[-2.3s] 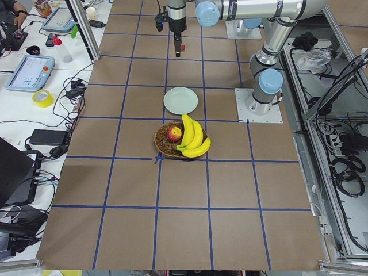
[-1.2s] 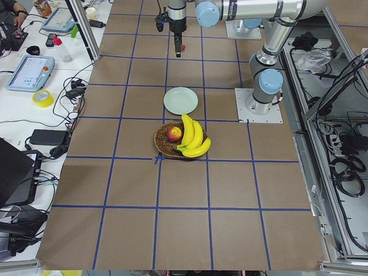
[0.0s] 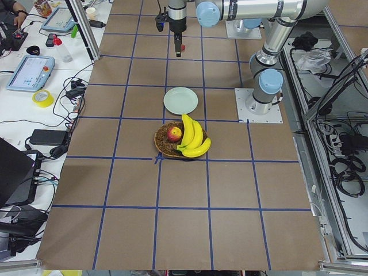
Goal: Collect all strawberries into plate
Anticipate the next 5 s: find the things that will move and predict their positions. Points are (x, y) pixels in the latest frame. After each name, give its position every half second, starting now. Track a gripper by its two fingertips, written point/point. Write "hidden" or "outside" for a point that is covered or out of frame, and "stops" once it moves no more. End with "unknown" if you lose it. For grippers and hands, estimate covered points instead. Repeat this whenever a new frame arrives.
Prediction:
robot's right gripper: outside outside (166, 17)/(167, 10) (176, 39)/(174, 32) (180, 47)/(176, 40) (187, 52)/(180, 46) (188, 53)/(182, 48) (187, 52)/(183, 49) (184, 50)/(181, 48) (177, 50)/(175, 47) (179, 60)/(179, 58)

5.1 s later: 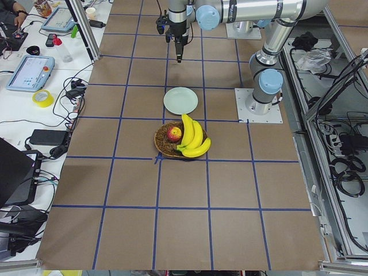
robot's right gripper: (180, 63)/(180, 60) (180, 71)/(181, 68) (179, 63)/(181, 55) (172, 32)/(174, 24) (174, 22)/(175, 15) (178, 28)/(177, 21) (179, 31)/(178, 24) (179, 32)/(178, 27) (179, 31)/(178, 28) (175, 29)/(175, 26) (170, 35)/(170, 32)

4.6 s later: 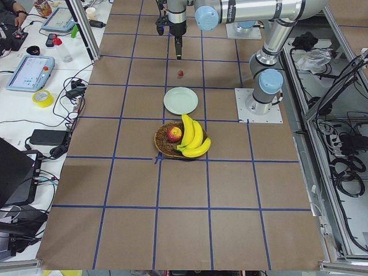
robot's right gripper: (174, 28)/(174, 26) (170, 37)/(170, 34) (176, 53)/(176, 50) (182, 66)/(183, 63) (183, 69)/(184, 64) (178, 52)/(180, 44) (179, 29)/(179, 21) (186, 25)/(184, 18) (188, 30)/(187, 23) (187, 32)/(185, 25) (187, 33)/(185, 27)

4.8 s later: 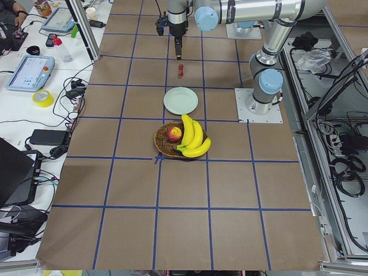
robot's left gripper: (179, 60)/(179, 49) (179, 60)/(179, 49) (179, 60)/(179, 49) (179, 60)/(179, 49) (179, 60)/(179, 49) (179, 60)/(179, 49) (180, 61)/(179, 50) (176, 63)/(175, 52) (176, 66)/(175, 54) (179, 69)/(179, 57) (183, 77)/(184, 65)
robot's right gripper: (187, 33)/(185, 27) (187, 31)/(186, 29) (181, 29)/(181, 26) (182, 46)/(182, 43) (189, 65)/(189, 62) (190, 67)/(190, 64) (183, 58)/(185, 50) (179, 31)/(180, 23) outside outside outside

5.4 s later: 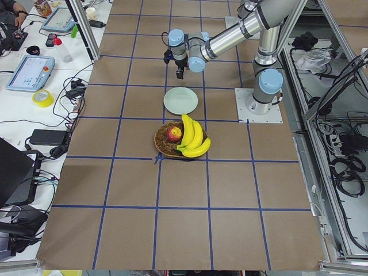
red strawberry: hidden hidden hidden hidden hidden (171, 94) (174, 102) (176, 109) stops
robot's left gripper: (182, 79)/(185, 68) (180, 79)/(184, 67) (181, 78)/(184, 68) (181, 75)/(182, 71) (173, 79)/(174, 76) (172, 98)/(172, 94) (177, 106)/(177, 102) (174, 105)/(173, 93) (169, 83)/(167, 71) (173, 69)/(168, 58) (178, 70)/(172, 60)

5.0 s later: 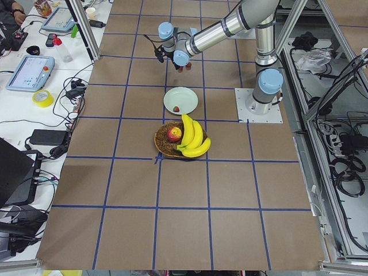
red strawberry: (181, 67) hidden hidden hidden (173, 69) (173, 87) (172, 95) (170, 100) stops
robot's left gripper: (177, 70)/(172, 59) (180, 71)/(175, 62) (178, 68)/(178, 66) (175, 65)/(174, 64) (167, 70)/(167, 69) (168, 90)/(167, 89) (172, 99)/(172, 97) (170, 97)/(170, 89) (173, 77)/(170, 66) (181, 66)/(177, 56) (187, 70)/(184, 59)

